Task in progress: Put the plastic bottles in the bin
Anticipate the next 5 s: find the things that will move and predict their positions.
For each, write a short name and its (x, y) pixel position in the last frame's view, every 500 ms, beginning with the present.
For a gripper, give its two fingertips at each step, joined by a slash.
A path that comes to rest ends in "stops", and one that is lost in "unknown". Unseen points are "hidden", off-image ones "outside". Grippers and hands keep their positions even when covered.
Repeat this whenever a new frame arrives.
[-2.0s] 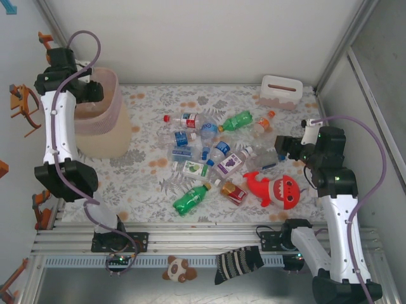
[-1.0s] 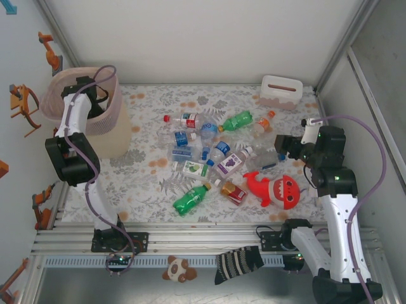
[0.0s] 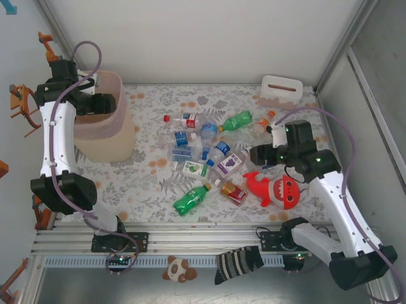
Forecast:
green bottle with yellow cap: (191, 199) (191, 199) (191, 199) (191, 199) (191, 199) (192, 201) (193, 202) (193, 195) (185, 166) (153, 117) (112, 94)
robot's left gripper: (95, 107)/(113, 106) (96, 107)/(115, 108) (134, 131)/(150, 139) (169, 170)/(182, 181) (187, 192)/(199, 203) (189, 198)/(201, 209) (191, 201)/(201, 210) (193, 197)/(203, 205) (183, 164)/(195, 169) (153, 117)/(166, 115) (99, 90)/(107, 78)
robot's right gripper: (252, 153)/(268, 150) (238, 165)/(254, 159) (235, 166)/(251, 160) (242, 163)/(259, 160) (244, 161)/(262, 158) (245, 161)/(263, 158) (246, 160)/(264, 158) (247, 160)/(265, 157) (247, 157)/(266, 154) stops

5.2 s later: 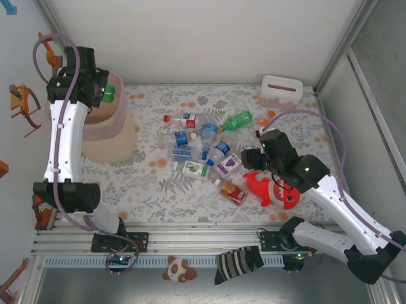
green bottle with yellow cap: (96, 92) (94, 110) hidden hidden hidden hidden hidden hidden hidden hidden hidden
amber bottle with red label: (232, 192) (232, 192) (232, 192) (232, 192) (232, 192) (232, 192) (232, 192) (232, 192) (231, 192) (231, 193) (227, 183)
robot's left gripper: (93, 95)/(98, 82) (93, 120)/(93, 108) (103, 135)/(102, 121) (105, 136)/(104, 118) (100, 126)/(97, 105) (99, 116)/(97, 93) (103, 102)/(110, 83) (121, 117)/(132, 106) (128, 128)/(140, 118) (134, 131)/(146, 122) (143, 126)/(154, 119)
robot's right gripper: (246, 154)/(264, 152) (246, 154)/(264, 151) (246, 154)/(265, 151) (247, 154)/(266, 151) (242, 158)/(259, 155) (229, 173)/(245, 166) (224, 186)/(237, 176) (226, 198)/(241, 186) (227, 208)/(242, 199) (227, 207)/(239, 200) (224, 198)/(236, 192)

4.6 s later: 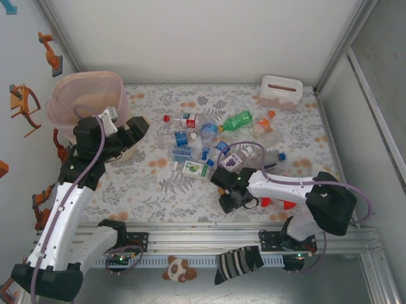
amber bottle with red label: (231, 193) (226, 181) (216, 149) (209, 146) (202, 146) (202, 147) (187, 129) (156, 107) (107, 88) (85, 99) (88, 111)
robot's left gripper: (135, 131)/(147, 122) (148, 122)/(158, 118) (176, 116)/(179, 129) (194, 130)/(191, 154) (205, 140)/(201, 161) (206, 146)/(202, 161) (197, 136)/(197, 152) (154, 101)/(165, 108) (95, 84)/(108, 84) (80, 100)/(92, 98) (88, 120)/(99, 119)
robot's right gripper: (227, 207)/(239, 200) (223, 193)/(235, 188) (209, 166)/(219, 159) (202, 167)/(206, 154) (197, 170)/(198, 156) (198, 172)/(199, 155) (211, 175)/(217, 153) (214, 163)/(231, 148) (216, 161)/(235, 148) stops

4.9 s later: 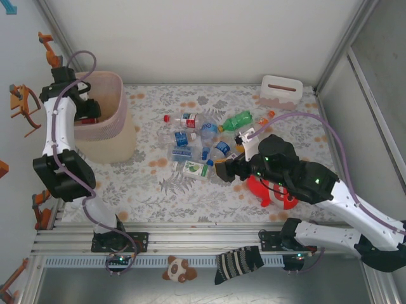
robot's left gripper: (85, 115)/(96, 114) (94, 130)/(106, 129) (94, 129)/(110, 127) (86, 110)/(104, 108) (90, 102)/(108, 100) (134, 105)/(149, 107) (159, 122)/(173, 123) (156, 119)/(170, 121) stops
robot's right gripper: (216, 162)/(235, 148) (217, 160)/(236, 148) (215, 160)/(235, 148) (214, 161)/(234, 149) (208, 165)/(225, 152) (204, 174)/(217, 159) (204, 183)/(212, 167) (196, 179)/(204, 162) (200, 181)/(207, 165) stops

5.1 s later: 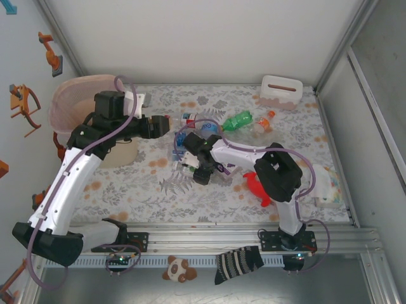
clear bottle with white-green label: (193, 170) (197, 154) (203, 133) (210, 114) (211, 111) (205, 107) (170, 91) (135, 75) (89, 79) (84, 95) (94, 108)
robot's left gripper: (155, 121)/(169, 123) (152, 112)/(165, 116) (165, 109)/(177, 115) (193, 112)/(206, 120) (206, 116)/(217, 122) (207, 116)/(214, 120) (204, 111)/(211, 115) (146, 83)/(154, 84) (83, 82)/(86, 76) (88, 99)/(88, 91) (105, 112)/(105, 103)
robot's right gripper: (202, 180)/(207, 167) (201, 176)/(209, 163) (207, 146)/(219, 135) (205, 133)/(220, 125) (205, 132)/(219, 123) (205, 131)/(219, 123) (206, 136)/(226, 124) (219, 137)/(239, 125) stops

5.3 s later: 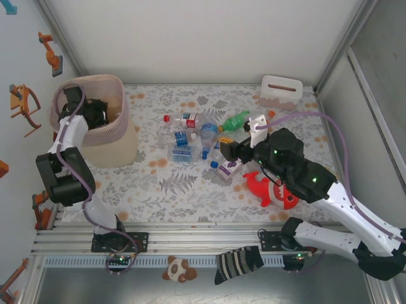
robot's left gripper: (109, 119)/(108, 109) (112, 121)/(112, 107) (107, 117)/(107, 99) (98, 110)/(97, 89) (101, 100)/(105, 82) (112, 110)/(122, 99) (118, 116)/(128, 106) stops
robot's right gripper: (222, 138)/(243, 126) (223, 139)/(243, 127) (223, 140)/(243, 129) (226, 139)/(248, 130) (237, 139)/(258, 137) (235, 148)/(254, 154) (224, 159)/(240, 169) (220, 166)/(236, 176) (217, 164)/(234, 175) (216, 164)/(232, 174) (219, 167)/(235, 177)

